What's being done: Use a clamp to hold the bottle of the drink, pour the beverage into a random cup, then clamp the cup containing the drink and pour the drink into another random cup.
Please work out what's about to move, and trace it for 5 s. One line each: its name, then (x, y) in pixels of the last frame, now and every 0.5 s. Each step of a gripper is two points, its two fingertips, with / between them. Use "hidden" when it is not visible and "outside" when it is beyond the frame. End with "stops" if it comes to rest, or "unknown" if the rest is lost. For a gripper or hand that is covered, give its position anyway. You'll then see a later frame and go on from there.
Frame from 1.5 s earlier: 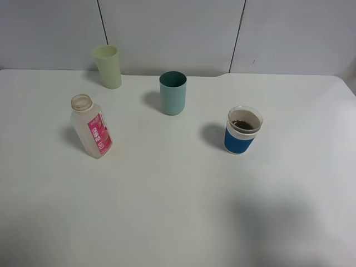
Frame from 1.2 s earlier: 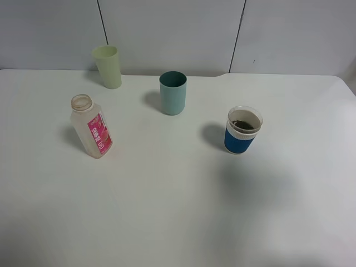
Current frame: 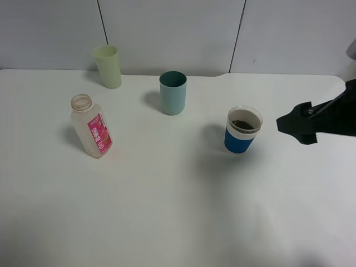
black robot gripper: (278, 124)/(279, 120) (264, 136)/(266, 132) (250, 148)/(253, 145) (238, 151)/(243, 146) (232, 150)/(248, 142) (227, 149)/(254, 137) (223, 151)/(255, 134) (217, 142)/(250, 127) (217, 139)/(248, 125) (220, 137)/(247, 126) (221, 131)/(247, 121)

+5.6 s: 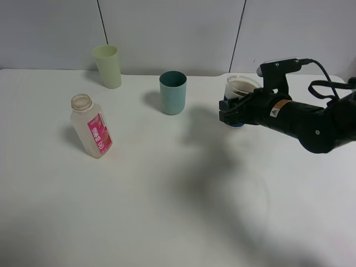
clear cup with blue sleeve: (239, 101) (221, 73) (215, 57) (217, 54) (219, 53) (209, 50) (194, 56) (196, 54) (196, 52) (198, 50) (198, 46)
black robot gripper: (220, 105)/(246, 98) (206, 75)/(228, 71) (202, 58)/(223, 55) (204, 55)/(224, 51) (206, 55)/(226, 50) (194, 53)/(215, 47) (180, 61)/(197, 51) (184, 62)/(198, 48) (186, 64)/(198, 46) (188, 64)/(198, 42) (188, 62)/(197, 39)

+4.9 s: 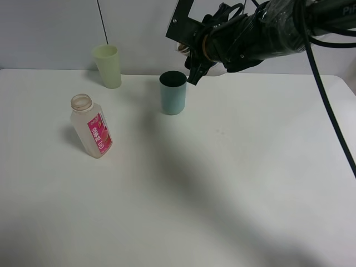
clear cup with blue sleeve: (198, 47) (198, 45) (198, 45) (199, 43) (201, 40) (199, 42) (200, 42) stops
black robot gripper: (188, 62)/(197, 39) (189, 61)/(197, 38) (189, 61)/(198, 37) (190, 60)/(198, 35) (191, 59)/(199, 32) (189, 62)/(198, 32) (190, 62)/(197, 31) (191, 63)/(197, 31) (192, 63)/(197, 30) (193, 63)/(196, 28) (192, 62)/(194, 26)

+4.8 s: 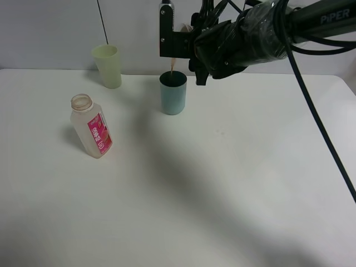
clear cup with blue sleeve: (199, 40) (197, 39) (196, 38) (197, 36) (196, 35) (195, 34) (195, 34) (205, 33) (210, 34) (198, 49) (196, 76)
black robot gripper: (192, 62)/(195, 27) (192, 61)/(192, 24) (193, 59)/(189, 22) (195, 58)/(188, 20) (197, 56)/(186, 20) (200, 53)/(182, 21) (200, 54)/(182, 21) (193, 52)/(202, 23) (191, 42)/(213, 25) (180, 58)/(211, 44) (176, 88)/(213, 73)

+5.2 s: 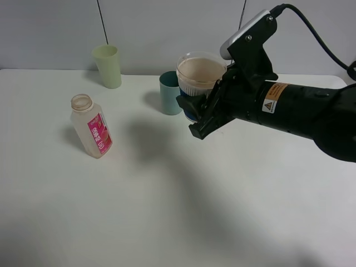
clear cup with blue sleeve: (200, 87) (210, 96) (211, 111) (210, 123) (209, 126) stops
black robot gripper: (179, 100)/(218, 85) (190, 107)/(224, 94) (191, 118)/(221, 108) (191, 130)/(219, 119) (191, 133)/(218, 122) (191, 135)/(217, 122) (186, 142)/(222, 123) (186, 131)/(220, 112) (201, 104)/(237, 81) (250, 73)/(293, 49) outside

